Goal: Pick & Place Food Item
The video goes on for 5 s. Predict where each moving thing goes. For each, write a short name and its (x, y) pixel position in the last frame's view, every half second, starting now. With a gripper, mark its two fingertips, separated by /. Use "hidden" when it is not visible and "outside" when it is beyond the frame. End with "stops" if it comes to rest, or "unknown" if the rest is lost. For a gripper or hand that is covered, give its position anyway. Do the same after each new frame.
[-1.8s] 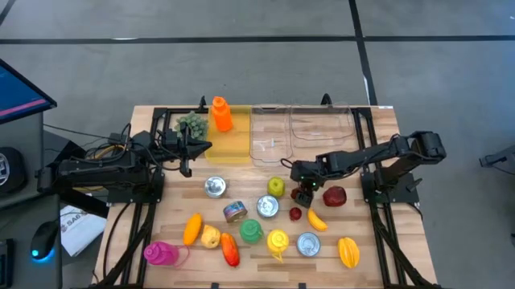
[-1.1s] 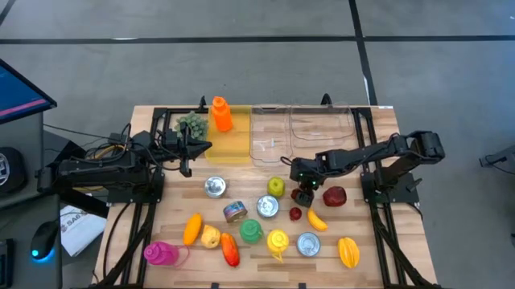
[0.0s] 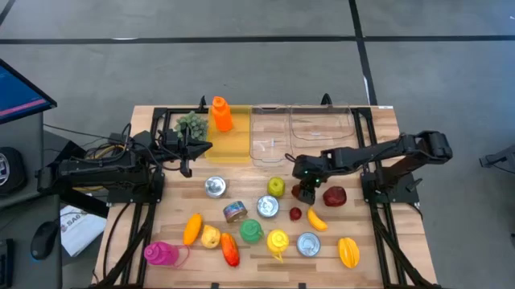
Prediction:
dark red pear-shaped fruit: (301, 191) (301, 177) (308, 156) (319, 130) (332, 116) (333, 119) (334, 121) (334, 122) (334, 122) hidden hidden
robot's right gripper: (297, 194)/(299, 185) (299, 177)/(301, 168) (306, 156)/(310, 148) (316, 128)/(323, 121) (327, 113)/(336, 109) (326, 114)/(336, 110) (325, 120)/(334, 116) (324, 119)/(338, 113) (320, 114)/(334, 108) (305, 135)/(315, 125) (299, 154)/(305, 141)

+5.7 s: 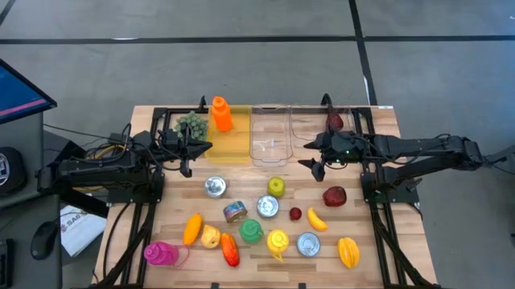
robot's right gripper: (298, 161)/(303, 147) (298, 160)/(303, 146) (298, 160)/(303, 146) (302, 173)/(305, 158) (303, 185)/(303, 169) (299, 205)/(297, 189) (295, 217)/(293, 201) (296, 221)/(294, 206) stops

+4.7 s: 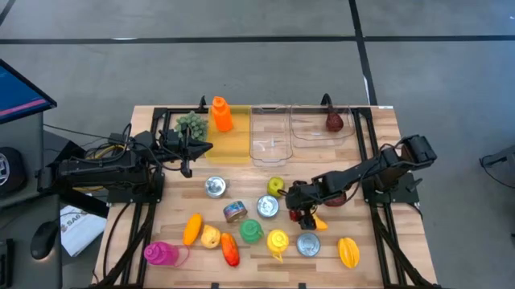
small red plum: (295, 214) (295, 214) (295, 214) (300, 211) (309, 185) (319, 148) hidden hidden hidden hidden hidden
robot's right gripper: (294, 222)/(291, 207) (295, 222)/(292, 207) (294, 219)/(293, 210) (300, 217)/(298, 207) (307, 190)/(308, 179) (315, 150)/(320, 141) (318, 126)/(325, 118) (319, 121)/(326, 115) (316, 120)/(324, 113) (316, 121)/(325, 112) (313, 117)/(319, 111)

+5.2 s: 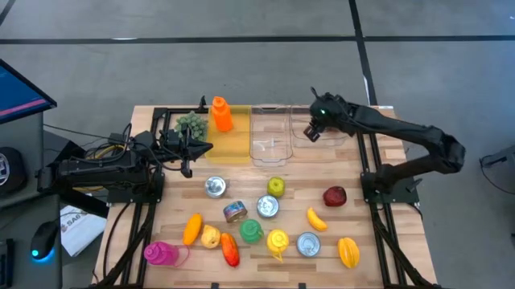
robot's left gripper: (213, 145)/(213, 145) (213, 145)/(213, 145) (213, 145)/(213, 145) (213, 145)/(213, 145) (213, 145)/(213, 145) (214, 146)/(214, 146) (213, 146)/(213, 146) (215, 147)/(215, 147) (223, 153)/(223, 153) (229, 155)/(229, 155) (233, 162)/(233, 162)
robot's right gripper: (310, 118)/(315, 113) (303, 135)/(306, 130) (302, 155)/(304, 149) (302, 166)/(304, 160) (295, 166)/(297, 161) (305, 143)/(307, 137) (318, 137)/(320, 132) (318, 139)/(319, 134) (323, 140)/(325, 136) stops

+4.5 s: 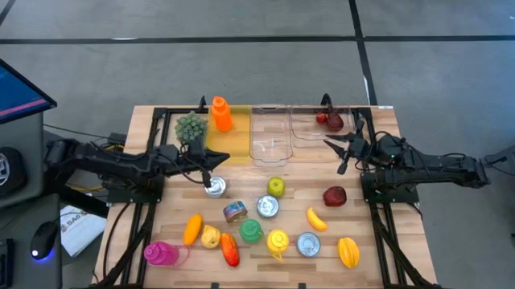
robot's left gripper: (229, 155)/(229, 155) (234, 163)/(234, 163) (236, 177)/(236, 177) (226, 197)/(226, 197) (224, 201)/(225, 202) (222, 196)/(226, 207) (222, 193)/(228, 211) (228, 197)/(232, 214) (231, 204)/(235, 221) (230, 209)/(234, 226) (230, 211)/(233, 223)

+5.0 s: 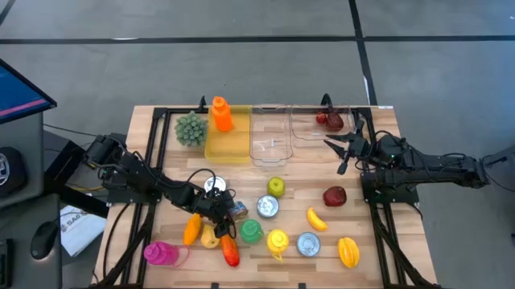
blue-labelled tin can: (237, 211) (238, 211) (236, 204) (233, 179) (236, 153) (241, 134) (256, 129) (268, 126) (267, 124) (266, 127) (266, 131)
robot's left gripper: (230, 211)/(233, 223) (231, 212)/(233, 222) (229, 203)/(231, 213) (226, 180)/(229, 189) (232, 156)/(236, 163) (233, 135)/(238, 141) (251, 134)/(256, 140) (263, 129)/(267, 134) (261, 126)/(267, 131) (259, 128)/(265, 133) (258, 132)/(264, 136)

